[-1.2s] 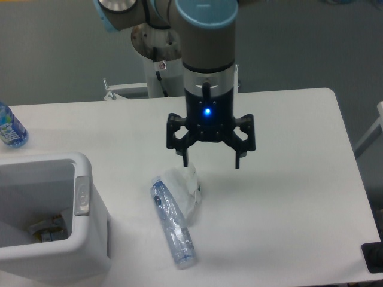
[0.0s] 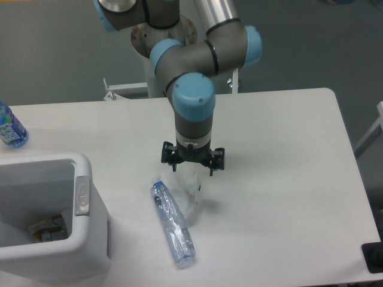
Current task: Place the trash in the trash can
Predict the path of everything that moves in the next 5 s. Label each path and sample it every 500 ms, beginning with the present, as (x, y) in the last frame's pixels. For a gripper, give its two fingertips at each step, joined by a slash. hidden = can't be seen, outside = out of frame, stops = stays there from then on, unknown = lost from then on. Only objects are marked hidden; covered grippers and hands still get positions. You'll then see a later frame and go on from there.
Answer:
crumpled white plastic wrapper: (184, 191) (184, 191) (185, 190) (182, 189) (132, 192) (52, 193) (33, 211) (47, 225) stops
gripper: (210, 173)/(177, 169) (202, 173)/(181, 170) (194, 170)/(194, 170) (204, 161)/(204, 161) (175, 171)/(175, 171) (50, 160)/(50, 160) (58, 167)/(4, 151) (101, 188)/(45, 178) (186, 225)/(142, 230) (212, 245)/(175, 253) (205, 245)/(171, 251)

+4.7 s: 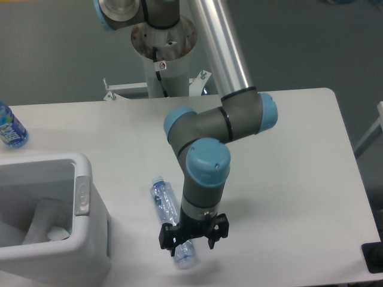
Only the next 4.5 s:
clear empty plastic bottle: (173, 223) (173, 223) (173, 223) (174, 222) (179, 224) (188, 229) (166, 221) (40, 218) (53, 227) (56, 231)
gripper: (211, 248)/(176, 254) (202, 246)/(168, 252) (200, 246)/(167, 252) (196, 248)/(174, 252) (197, 248)/(176, 252) (230, 271)/(203, 278) (209, 232)/(172, 239) (57, 239)/(12, 238) (45, 238)/outside (105, 242)/(41, 243)

